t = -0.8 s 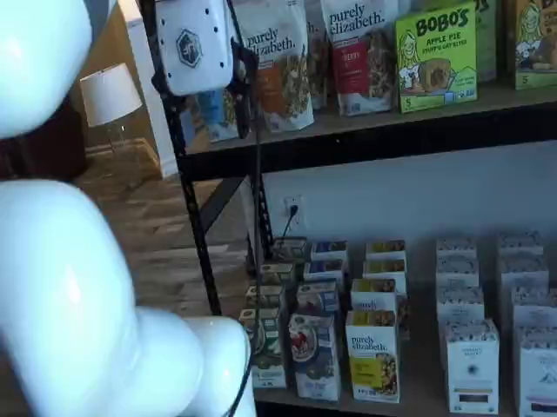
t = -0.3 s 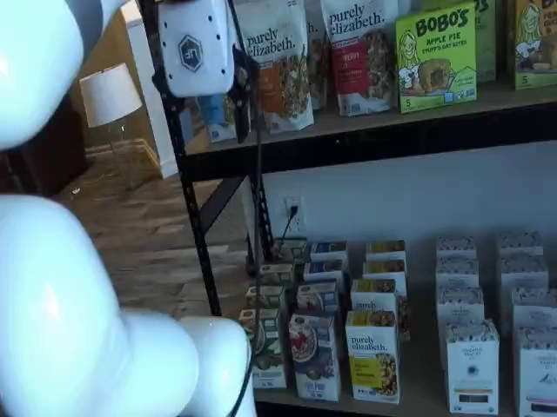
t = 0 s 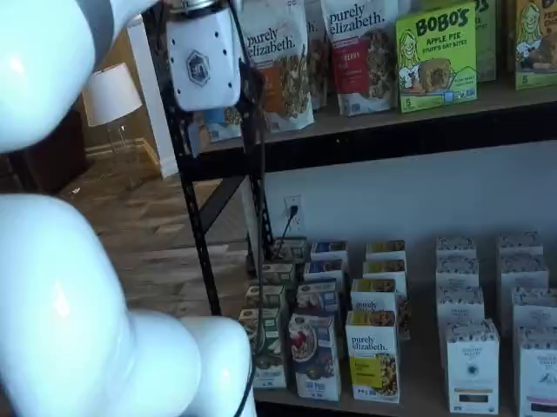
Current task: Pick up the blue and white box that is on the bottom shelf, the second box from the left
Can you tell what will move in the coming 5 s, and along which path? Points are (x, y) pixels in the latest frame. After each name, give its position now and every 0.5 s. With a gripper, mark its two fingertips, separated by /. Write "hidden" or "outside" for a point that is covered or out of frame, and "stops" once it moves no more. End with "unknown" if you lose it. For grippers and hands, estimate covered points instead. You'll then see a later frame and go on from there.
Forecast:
gripper: (197, 147)/(246, 144) (210, 174)/(257, 171) (212, 197)/(256, 194) (215, 217)/(258, 214) (223, 229)/(265, 229) (232, 256)/(272, 255) (241, 287)/(280, 287) (250, 312)/(287, 315) (252, 328)/(289, 331) (262, 336)/(297, 337) (265, 333)/(298, 334)

